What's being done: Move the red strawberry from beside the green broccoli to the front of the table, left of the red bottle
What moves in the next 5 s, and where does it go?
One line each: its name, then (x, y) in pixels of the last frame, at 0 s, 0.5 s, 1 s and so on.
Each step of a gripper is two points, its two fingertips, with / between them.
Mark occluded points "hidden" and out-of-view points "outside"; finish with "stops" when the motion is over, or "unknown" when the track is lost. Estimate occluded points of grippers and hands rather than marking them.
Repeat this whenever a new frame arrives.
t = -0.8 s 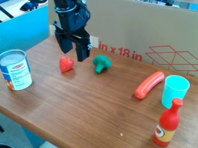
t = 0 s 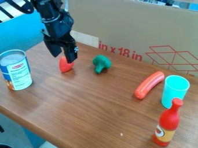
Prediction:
red strawberry: (66, 64) (66, 64) (66, 65) (66, 64) (66, 60) (65, 66) (70, 80) (82, 96) (99, 108) (106, 109) (105, 110)
black robot gripper: (57, 56)/(72, 62) (53, 60)/(68, 66) (52, 65)/(67, 70) (55, 68)/(70, 73) (58, 66)/(70, 70) (57, 73)/(70, 77) (60, 86)/(71, 92) (71, 101)/(80, 111) (87, 111)/(95, 123) (89, 105)/(100, 117) (81, 96)/(96, 107)

